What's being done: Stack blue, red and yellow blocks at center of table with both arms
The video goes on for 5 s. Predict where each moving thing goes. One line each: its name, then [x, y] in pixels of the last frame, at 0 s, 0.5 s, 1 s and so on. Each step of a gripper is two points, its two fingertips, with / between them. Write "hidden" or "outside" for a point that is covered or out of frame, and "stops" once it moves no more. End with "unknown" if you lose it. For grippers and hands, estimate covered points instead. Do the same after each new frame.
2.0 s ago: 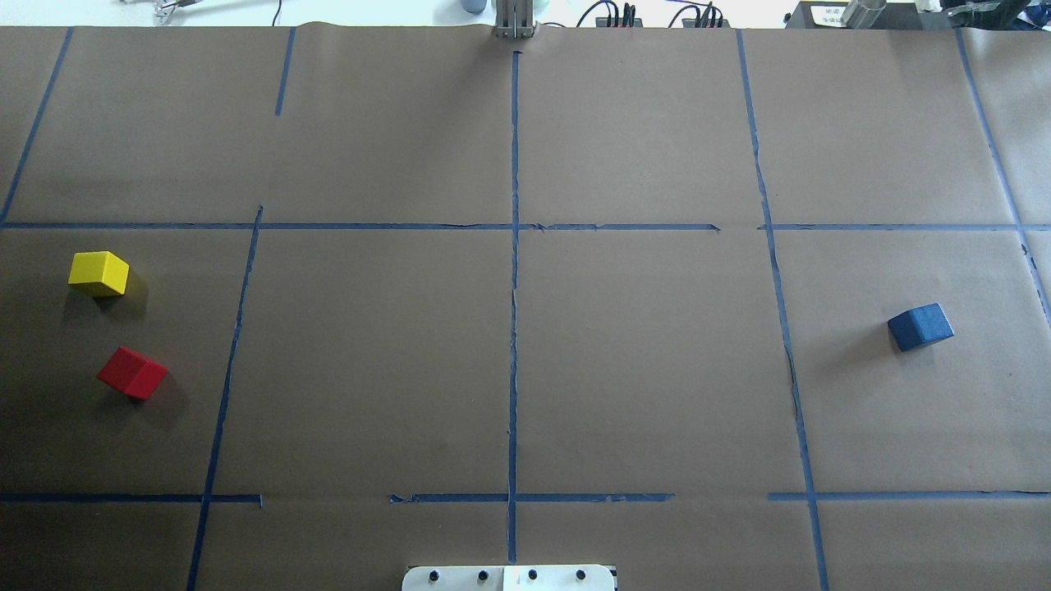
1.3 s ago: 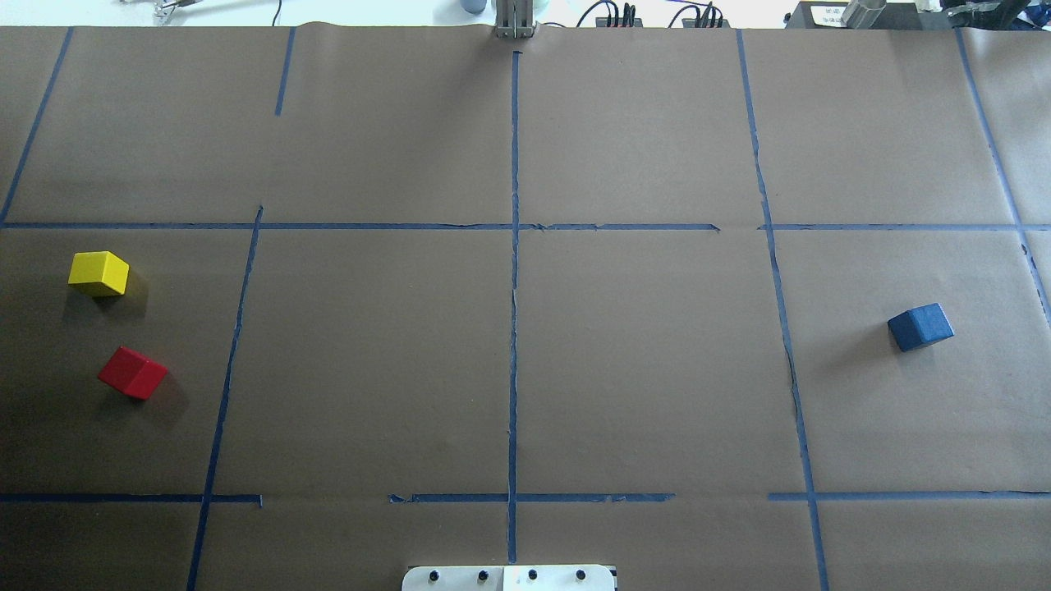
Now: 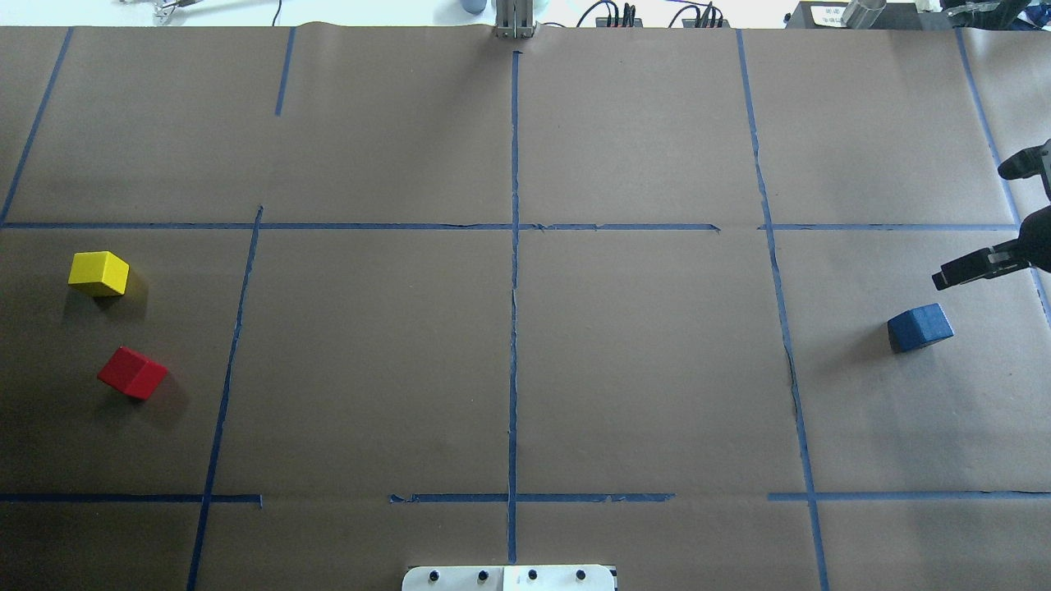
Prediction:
blue block: [920, 327] [920, 327] [920, 327] [919, 327] [916, 328] [795, 268] [687, 263] [567, 282] [520, 296] [519, 303] [515, 305]
robot's right gripper: [926, 297]/[980, 284] [909, 331]/[962, 318] [898, 340]/[949, 327] [886, 337]/[932, 324] [876, 326]/[905, 317] [757, 270]/[788, 266] [607, 266]/[642, 267] [515, 280]/[551, 282] [498, 294]/[533, 297] [501, 301]/[535, 303] [494, 304]/[529, 306]

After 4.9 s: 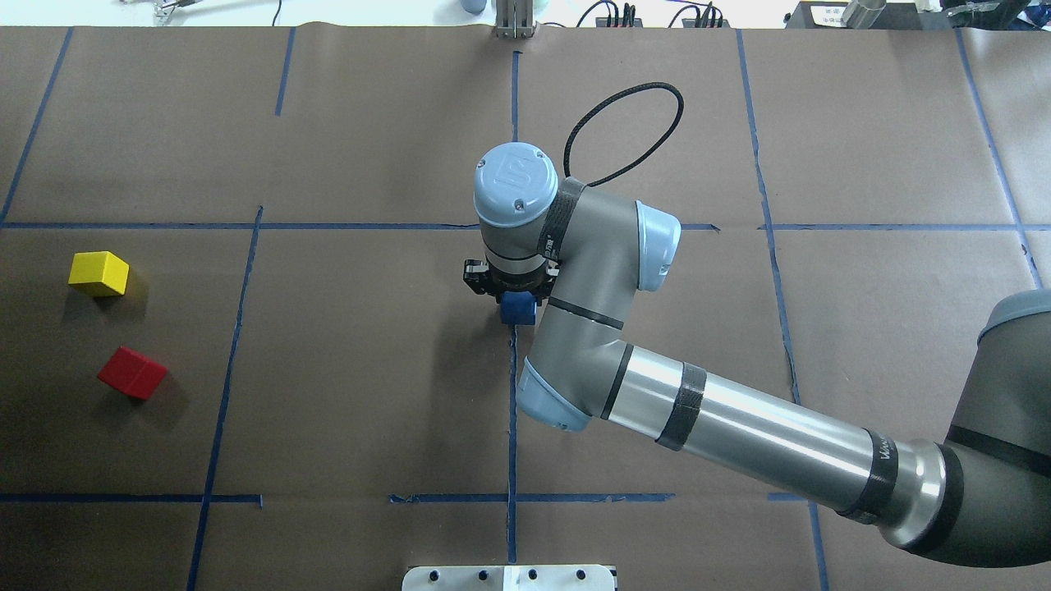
robot's left gripper: outside outside outside outside outside [3, 233]/[56, 264] [64, 304]/[116, 337] [82, 332]/[131, 365] [97, 342]/[144, 373] [105, 345]/[152, 374] [117, 351]/[149, 370]
robot's right gripper: [497, 303]/[532, 305] [490, 307]/[525, 308] [473, 300]/[534, 302] [510, 241]/[574, 240] [690, 181]/[751, 169] [920, 178]/[976, 152] outside outside stops

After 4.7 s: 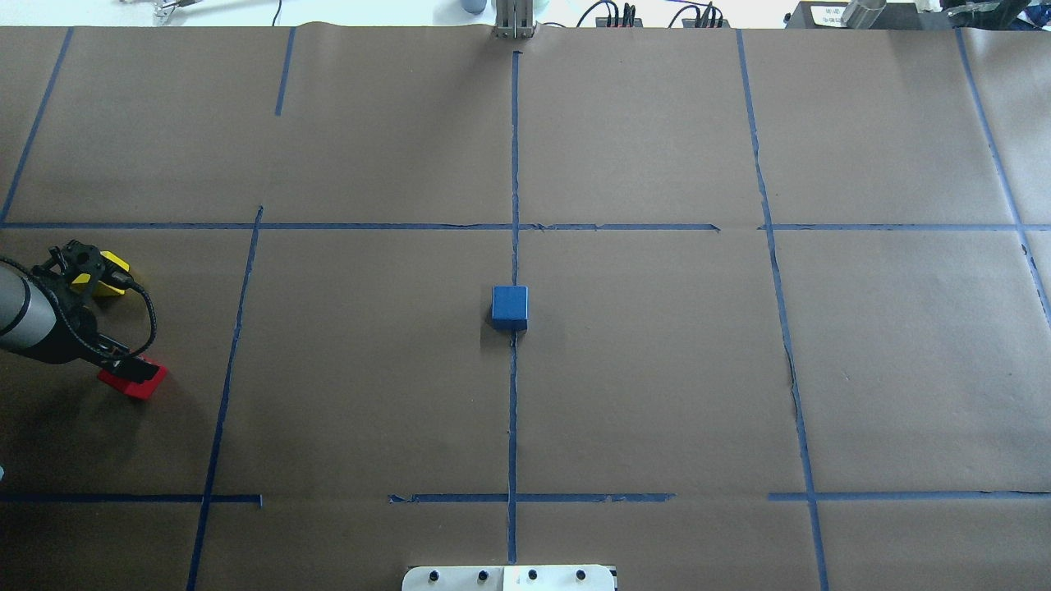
red block: [133, 373] [153, 356] [174, 340] [250, 303] [442, 270] [501, 287] [512, 297] stops
robot's left gripper: [107, 346]/[151, 374] [122, 350]/[150, 367] [164, 320]/[199, 333] [286, 273]/[327, 280] [426, 261]/[467, 264] [489, 281]/[528, 282] stops

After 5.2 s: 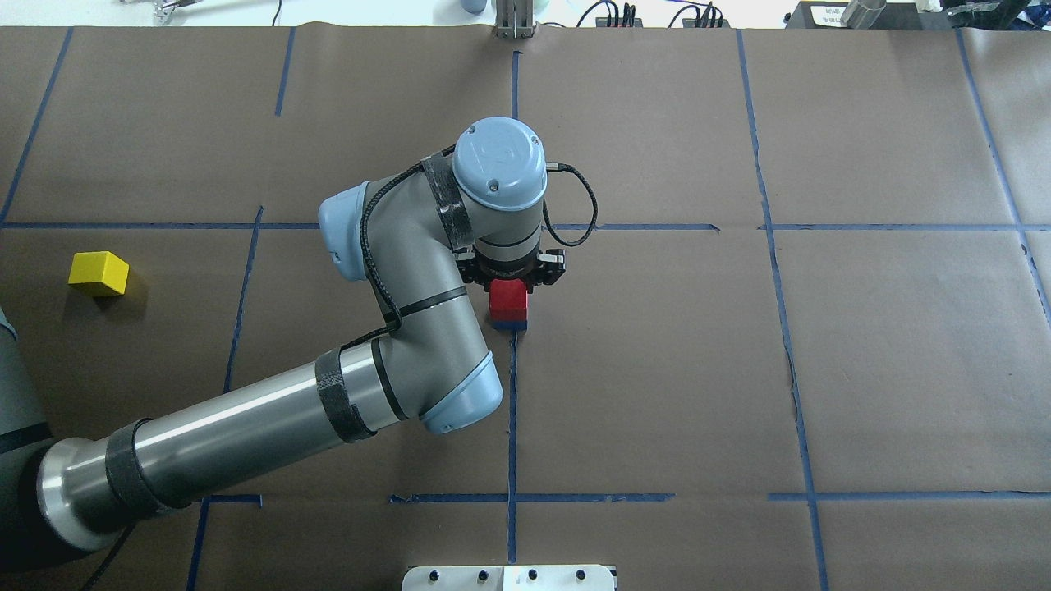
robot's left gripper: [490, 289]/[527, 290] [487, 287]/[534, 289] [471, 265]/[537, 267] [370, 232]/[434, 241] [198, 201]/[263, 208] [35, 226]/[100, 230] [23, 252]/[86, 248] [72, 259]/[132, 253] [82, 271]/[141, 265] [82, 275]/[141, 268] [62, 260]/[121, 254]

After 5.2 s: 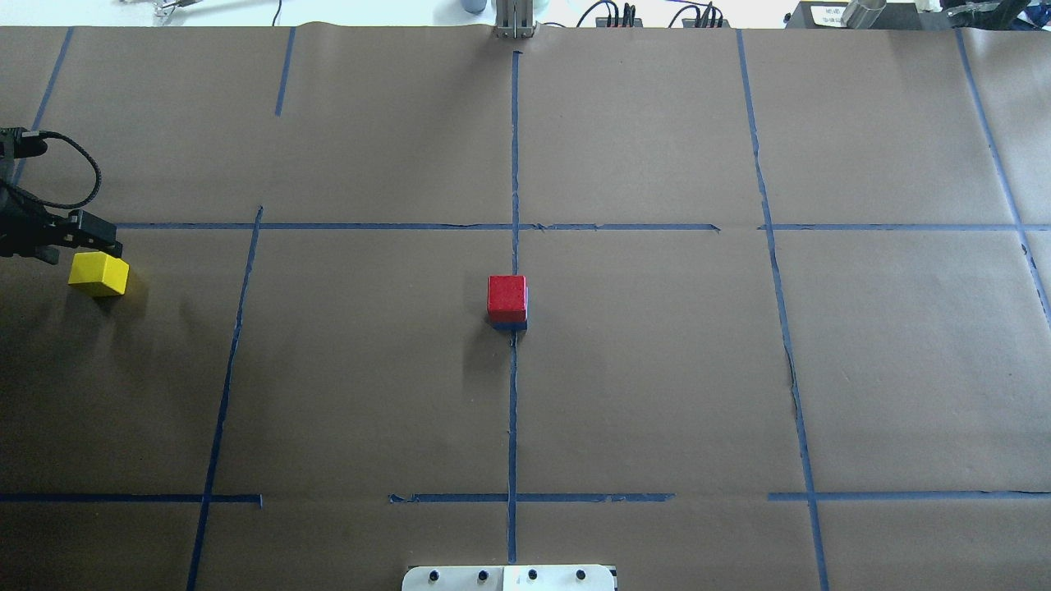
yellow block: [99, 274] [99, 274] [102, 274] [130, 260] [208, 221] [317, 213] [430, 264] [489, 280] [499, 287] stops
robot's left gripper: [59, 259]/[118, 253] [59, 261]/[119, 256] [77, 271]/[127, 269] [97, 262]/[132, 261] [187, 207]/[222, 208] [299, 211]/[338, 211] [414, 261]/[455, 260] [477, 281]/[517, 279] [483, 287]/[523, 284] stops

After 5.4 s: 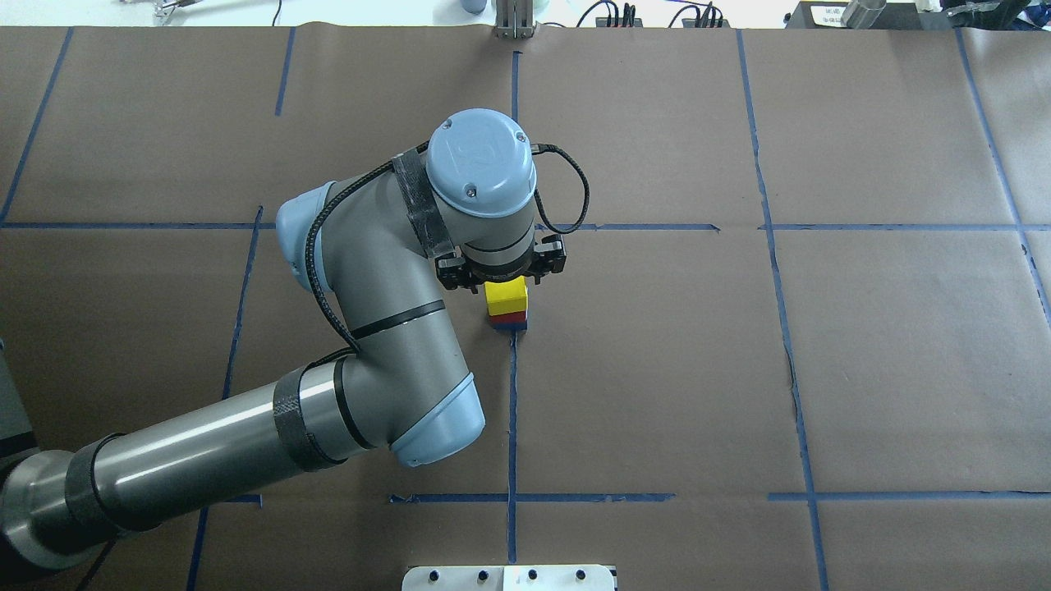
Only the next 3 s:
robot's left gripper: [481, 288]/[529, 281] [458, 271]/[528, 265] [329, 223]/[400, 231] [90, 156]/[157, 178] outside outside outside

